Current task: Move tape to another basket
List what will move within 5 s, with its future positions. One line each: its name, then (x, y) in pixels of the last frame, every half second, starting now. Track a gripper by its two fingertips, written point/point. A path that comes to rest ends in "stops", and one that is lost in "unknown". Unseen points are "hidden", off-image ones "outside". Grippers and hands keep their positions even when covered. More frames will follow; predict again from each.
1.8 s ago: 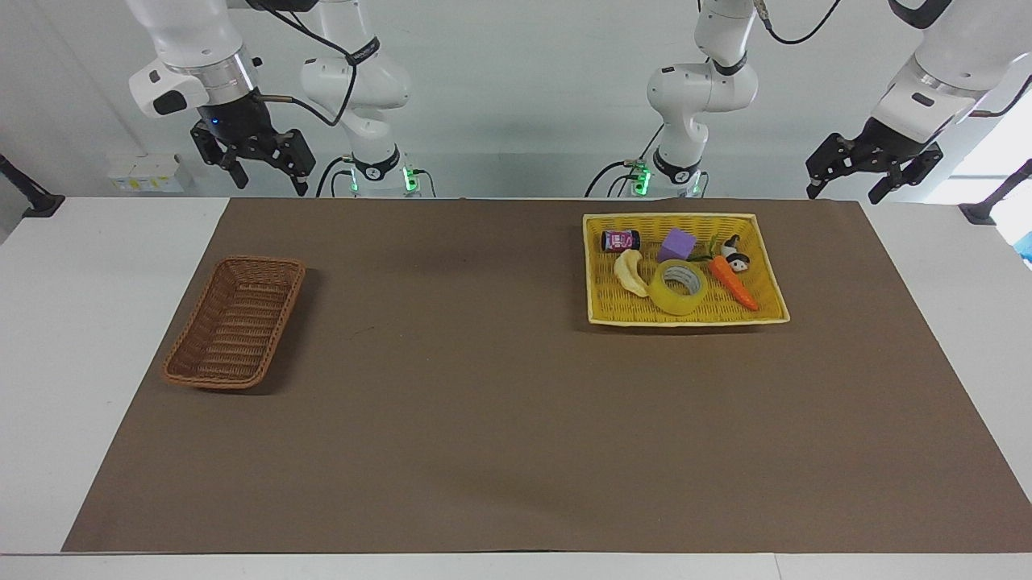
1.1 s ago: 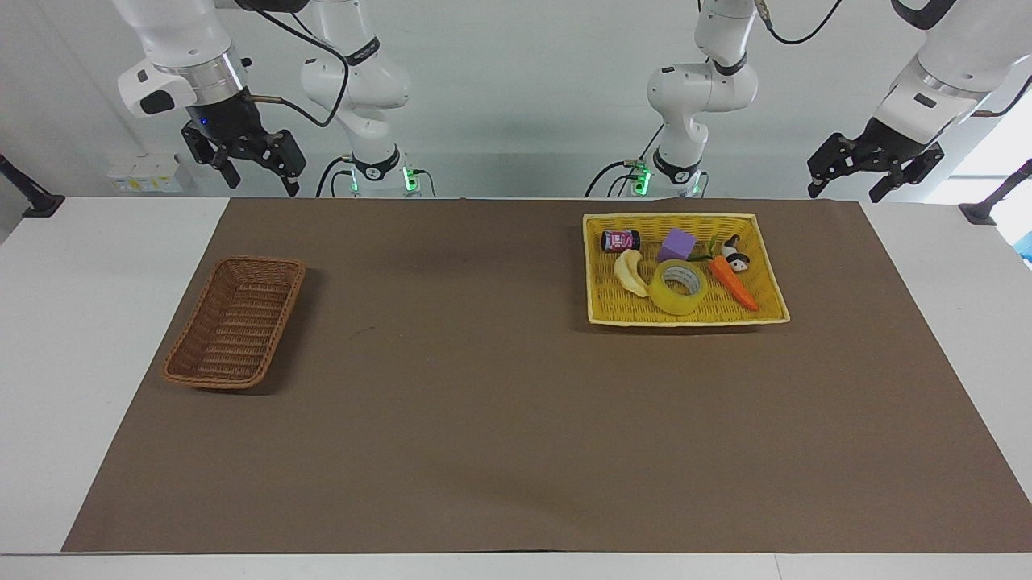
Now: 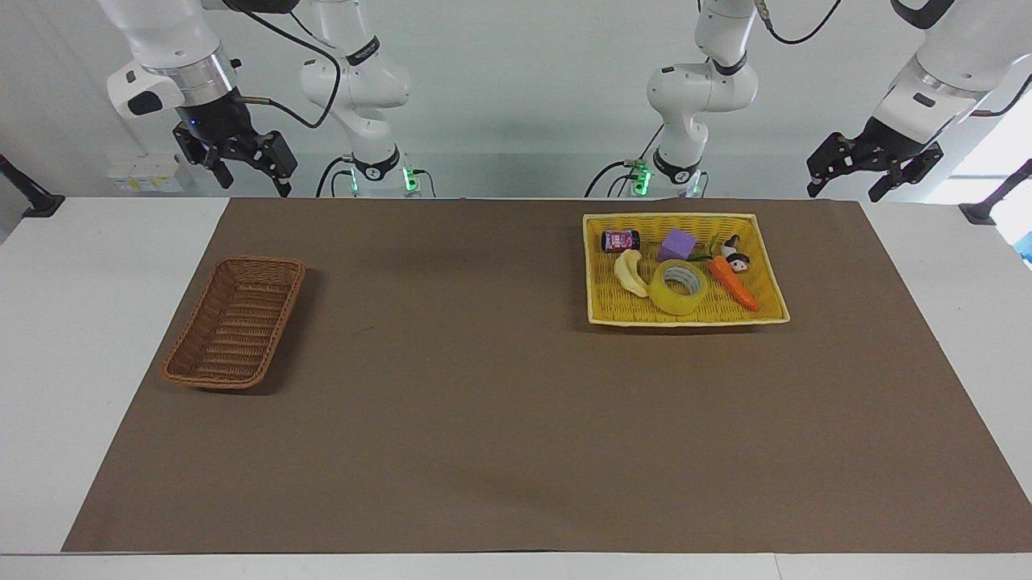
robot's left gripper: (815, 192)/(872, 196) (811, 192)/(869, 196) (814, 192)/(872, 196) (814, 192)/(872, 196) (814, 192)/(872, 196) (804, 180)/(862, 186) (802, 182)/(859, 187) (808, 206)/(859, 221) (766, 243)/(809, 262) (723, 270)/(762, 285) (688, 285)/(717, 292)

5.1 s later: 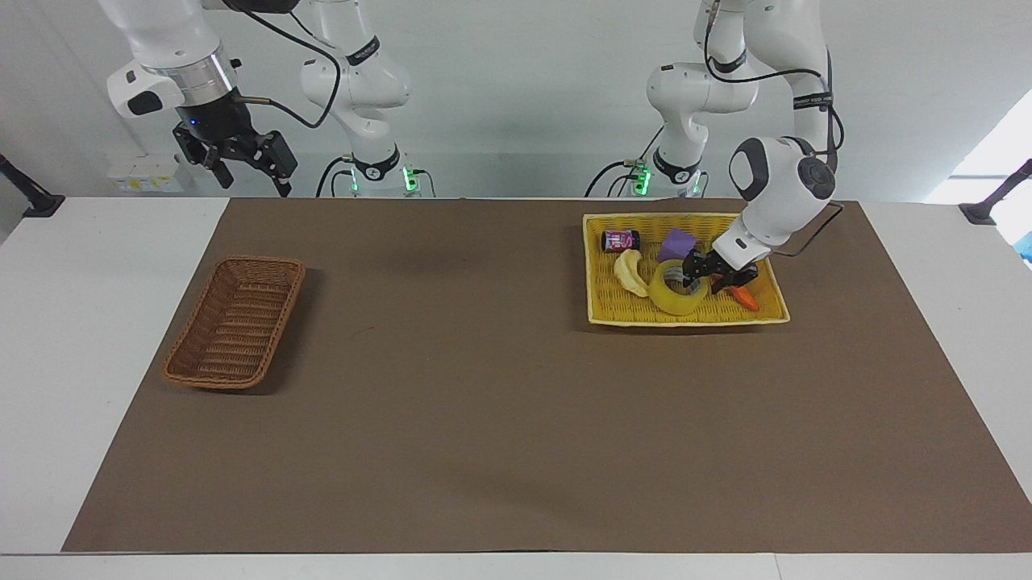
yellow tape roll: (679, 287) (677, 282) (684, 281) (675, 276) (595, 256) (522, 227) (467, 220) (437, 216) (418, 214) stops
robot's left gripper: (686, 287)/(713, 293) (686, 292)/(695, 293) (701, 289)/(710, 290) (691, 285)/(700, 284) (606, 265)/(615, 266) (529, 232)/(538, 235) (466, 229)/(474, 232) (434, 222)/(442, 227) (424, 228)/(433, 232) stops
robot's right gripper: (230, 184)/(284, 192) (230, 184)/(284, 192) (230, 184)/(284, 192) (230, 184)/(284, 192) (230, 184)/(284, 192) (285, 184)/(341, 184) (370, 195)/(418, 180) (388, 222)/(425, 198) (377, 219)/(412, 194) (390, 215)/(415, 198) (391, 212)/(412, 200)

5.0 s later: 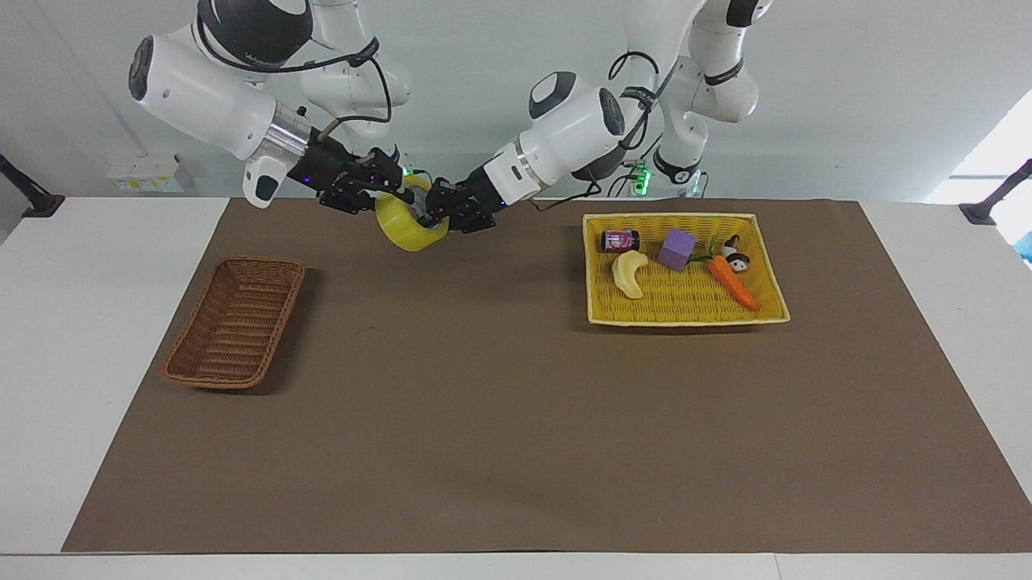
yellow tape roll: (413, 214) (391, 216) (320, 228) (260, 255) (221, 290) (234, 290) (241, 291) (243, 297) stops
robot's left gripper: (418, 226)/(431, 233) (424, 201)/(458, 220) (529, 249)/(565, 259) (652, 285)/(699, 290) (746, 263)/(798, 267) (771, 236)/(827, 240) (779, 236)/(834, 238) stops
robot's right gripper: (392, 212)/(412, 199) (373, 212)/(392, 200) (299, 223)/(319, 214) (240, 247)/(262, 243) (203, 285)/(222, 280) (221, 286)/(238, 281) (224, 287)/(238, 282) (216, 292)/(236, 285) (198, 298)/(224, 287) (158, 295)/(203, 286) (208, 256)/(261, 259)

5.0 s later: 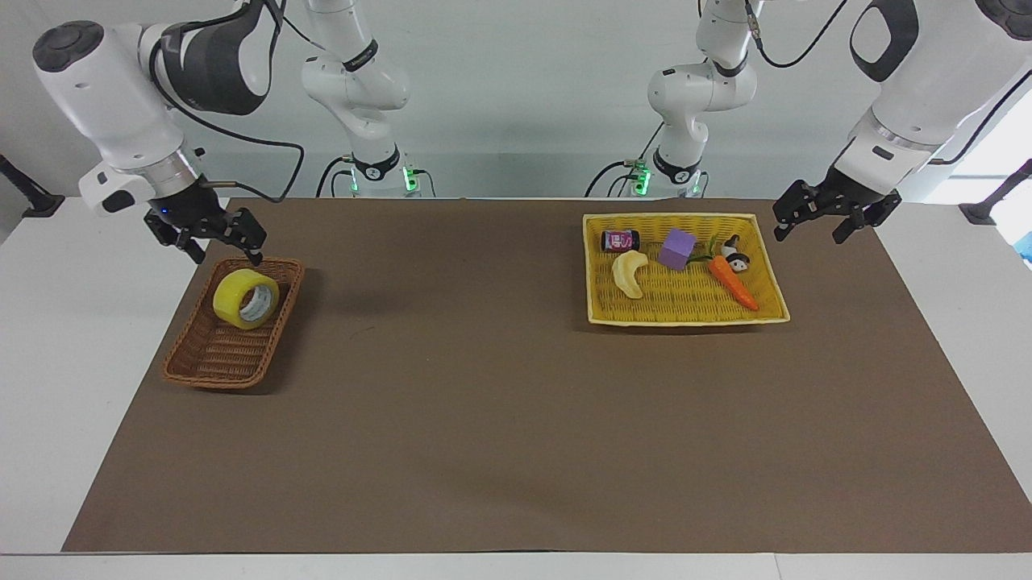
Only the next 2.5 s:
robot's right gripper: (203, 259)/(257, 261) (277, 231)/(329, 237) (305, 205)/(360, 210) (281, 178)/(338, 185) (259, 184)/(318, 188) (263, 185)/(322, 186)

